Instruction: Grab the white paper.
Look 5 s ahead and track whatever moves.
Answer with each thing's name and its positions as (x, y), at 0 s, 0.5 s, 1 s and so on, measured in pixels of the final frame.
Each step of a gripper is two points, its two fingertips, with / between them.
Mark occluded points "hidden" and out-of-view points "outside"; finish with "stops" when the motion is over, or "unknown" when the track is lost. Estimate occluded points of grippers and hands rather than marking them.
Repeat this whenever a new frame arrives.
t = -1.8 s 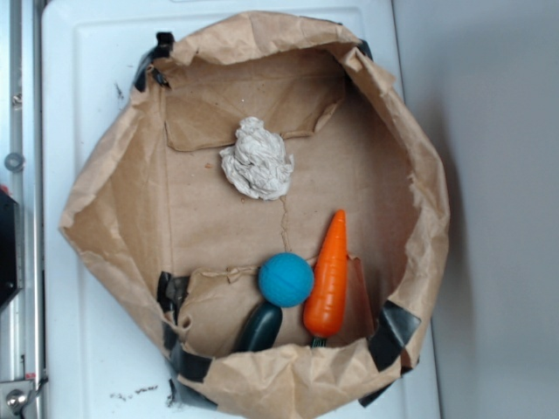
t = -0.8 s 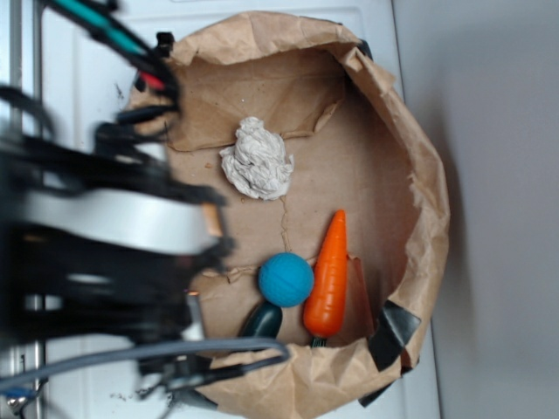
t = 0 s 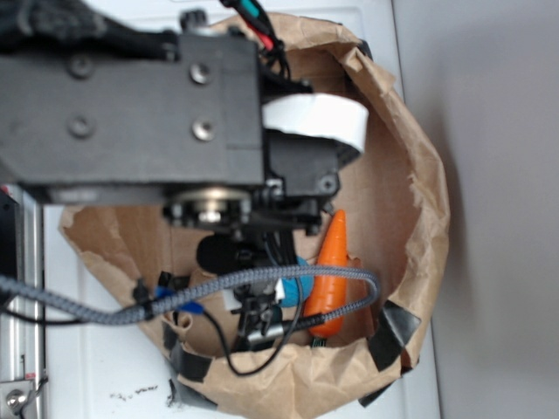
crumpled white paper: hidden hidden (257, 161) (255, 161) (246, 170) (234, 187) (229, 185) (230, 173) (228, 171) (213, 174) (201, 176)
blue ball: (286, 279) (286, 279) (286, 279) (286, 279) (289, 282) (295, 286) stops
black robot gripper: (253, 306)/(249, 153) (255, 296)/(254, 146) (274, 256)/(284, 122) (289, 238)/(299, 117) (266, 251)/(271, 135) (277, 261)/(281, 151) (276, 249)/(285, 131) (279, 220)/(288, 98) (259, 211)/(270, 96) (237, 207)/(250, 100) (228, 200)/(240, 109)

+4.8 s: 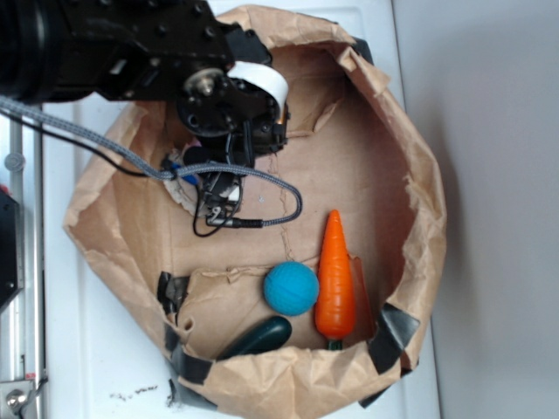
crumpled white paper: (200, 176) (202, 176) (203, 175) (203, 175) (203, 175) (203, 175) (211, 176) (228, 189) (238, 195) stops
black robot gripper: (225, 203)/(240, 100) (233, 195)/(240, 122) (236, 179)/(245, 87) (218, 187)/(230, 68) (179, 205)/(201, 79) (167, 227)/(198, 106) (171, 249)/(205, 131) (193, 243)/(224, 142) (208, 232)/(237, 142) (218, 219)/(239, 136) (238, 220)/(255, 118)

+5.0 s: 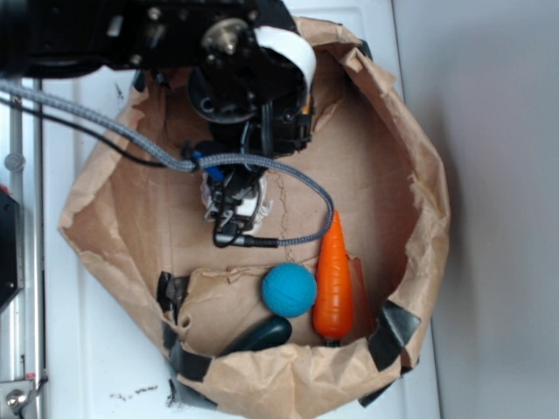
crumpled white paper: (237, 195) (237, 196) (236, 203) (236, 203) (236, 203) (236, 203) (236, 203) (236, 204) (234, 212) (230, 230) (238, 236)
black robot gripper: (238, 220)/(255, 118) (225, 237)/(249, 129) (194, 255)/(227, 144) (205, 254)/(234, 143) (233, 251)/(256, 140) (230, 264)/(252, 151) (227, 275)/(246, 166) (234, 264)/(246, 179) (238, 256)/(247, 193) (239, 254)/(249, 207) (260, 247)/(267, 209)

